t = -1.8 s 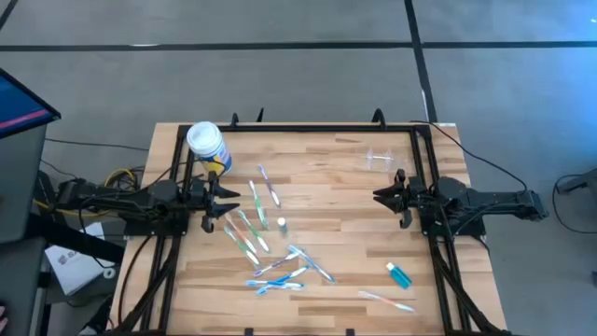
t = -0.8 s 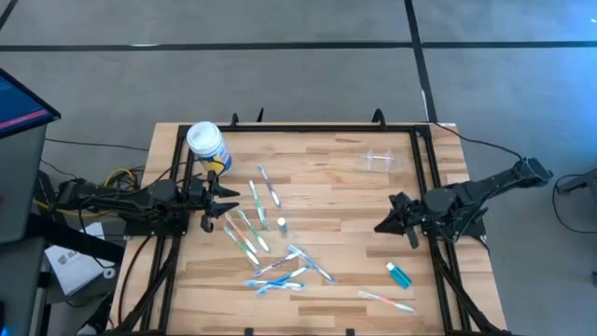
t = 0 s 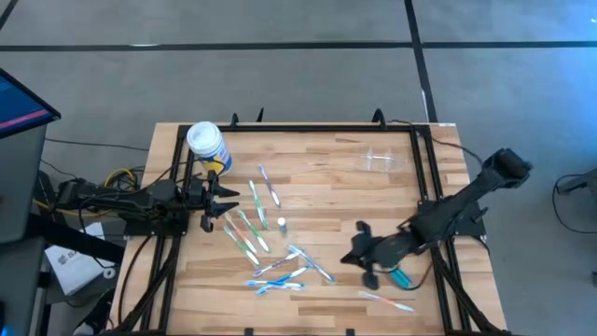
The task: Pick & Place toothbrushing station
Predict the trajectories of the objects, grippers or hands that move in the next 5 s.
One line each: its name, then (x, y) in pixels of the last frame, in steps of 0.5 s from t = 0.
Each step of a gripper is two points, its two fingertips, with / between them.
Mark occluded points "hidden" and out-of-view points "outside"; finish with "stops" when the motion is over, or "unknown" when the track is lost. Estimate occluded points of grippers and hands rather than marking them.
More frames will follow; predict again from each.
robot's left gripper: (240, 195)/(240, 203) (240, 195)/(240, 203) (241, 199)/(240, 208) (249, 214)/(247, 222) (269, 218)/(268, 227) (279, 221)/(278, 229) (280, 216)/(280, 226) stops
robot's right gripper: (339, 262)/(339, 262) (320, 256)/(320, 256) stops

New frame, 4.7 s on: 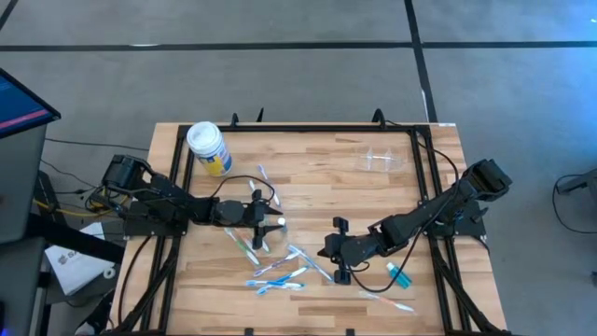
small white-capped toothpaste tube: (283, 226) (283, 226) (283, 226) (284, 226) (291, 223) (297, 216) (298, 212) stops
robot's left gripper: (282, 215)/(283, 226) (283, 215)/(283, 226) (283, 220)/(283, 225) (285, 219)/(285, 224) (291, 216)/(292, 221) (297, 207)/(298, 212) (297, 205)/(298, 210) (297, 204)/(298, 209) (296, 200)/(297, 205) stops
robot's right gripper: (318, 254)/(318, 254) (318, 254)/(318, 254) (318, 254)/(318, 254) (318, 254)/(318, 254) (314, 249)/(314, 248) (308, 225)/(308, 225) (304, 224)/(306, 217) (300, 218)/(304, 207) (293, 214)/(297, 204) (293, 209)/(295, 204) (294, 209)/(295, 205)

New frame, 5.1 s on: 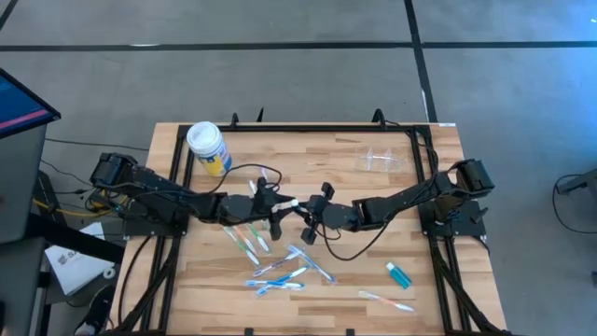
small white-capped toothpaste tube: (297, 207) (304, 199) (325, 185) (348, 170) (364, 159) (374, 149) (382, 146) (384, 148) (383, 149) (381, 149) (378, 149)
robot's left gripper: (295, 198)/(297, 205) (282, 196)/(284, 203) stops
robot's right gripper: (294, 208)/(295, 205) (302, 200)/(304, 196) (321, 185)/(323, 182) (349, 168)/(352, 166) (361, 154)/(364, 152) (376, 145)/(380, 144) (379, 145)/(382, 145) (381, 146)/(384, 146) (380, 147)/(383, 146) (375, 148)/(378, 148) (373, 149)/(377, 149)

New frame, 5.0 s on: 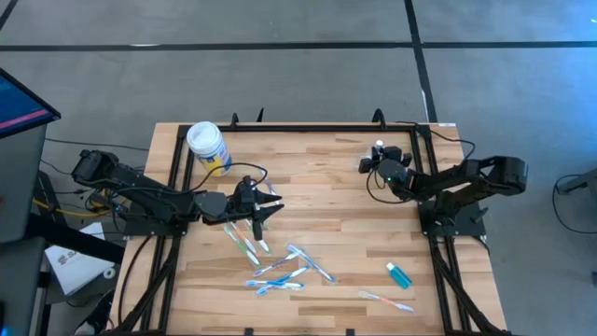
robot's left gripper: (282, 198)/(284, 204) (282, 198)/(284, 204) (282, 198)/(284, 204) (282, 198)/(284, 204) (282, 198)/(284, 204) (282, 198)/(284, 204) (280, 199)/(282, 206) (266, 201)/(269, 205) (259, 194)/(263, 196) (250, 199)/(255, 200) (250, 200)/(255, 200)
robot's right gripper: (373, 149)/(377, 149) (371, 151)/(376, 150) (371, 150)/(376, 149) (369, 149)/(377, 148) (368, 147)/(377, 145) (363, 147)/(372, 144) (338, 171)/(343, 164) (324, 188)/(328, 180) stops

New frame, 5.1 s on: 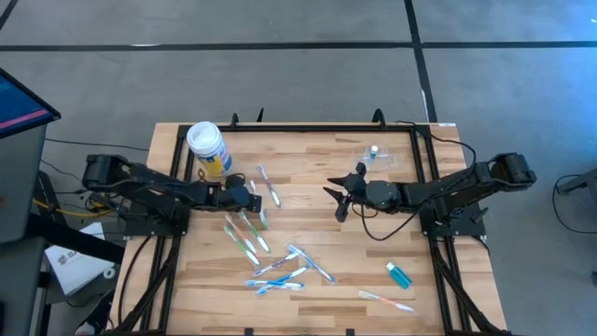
green and white toothbrush: (259, 204) (264, 203) (264, 203) (264, 204) (262, 205) (267, 201) (275, 200) (291, 202) (305, 205) stops
robot's left gripper: (251, 200)/(258, 201) (255, 200)/(263, 200) (257, 198)/(264, 199) (261, 198)/(263, 198) (263, 199)/(263, 199) (268, 195)/(268, 195) (278, 195)/(278, 196) (290, 200)/(291, 201) (309, 204)/(310, 205) stops
robot's right gripper: (324, 187)/(327, 180) (324, 187)/(327, 180) (324, 187)/(327, 180) (324, 187)/(327, 180) (324, 187)/(328, 181) (324, 187)/(328, 181) (319, 194)/(321, 187) (317, 200)/(317, 192) (318, 210)/(317, 201) stops

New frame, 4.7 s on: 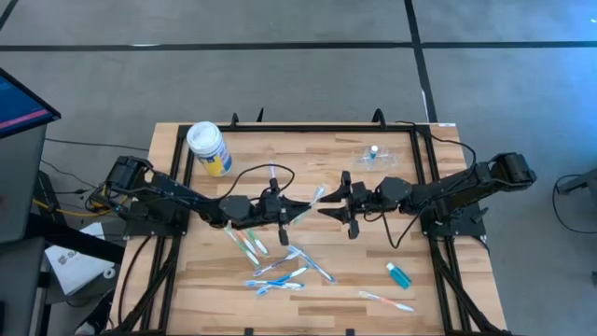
green and white toothbrush: (308, 205) (310, 206) (313, 207) (315, 207) (329, 188) (358, 167) (388, 151) (403, 143) (405, 140) (402, 137) (397, 136)
robot's left gripper: (310, 205)/(310, 206) (312, 208)/(312, 208) (315, 208)/(315, 208) (314, 206)/(315, 209) (297, 203)/(298, 209) stops
robot's right gripper: (318, 209)/(317, 201) (318, 208)/(318, 200) (318, 205)/(318, 204) (318, 204)/(318, 204) (329, 185)/(329, 185) (358, 163)/(358, 163) (390, 146)/(390, 146) (404, 138)/(404, 138) (406, 134)/(406, 134) (403, 132)/(403, 132) (398, 131)/(398, 131)

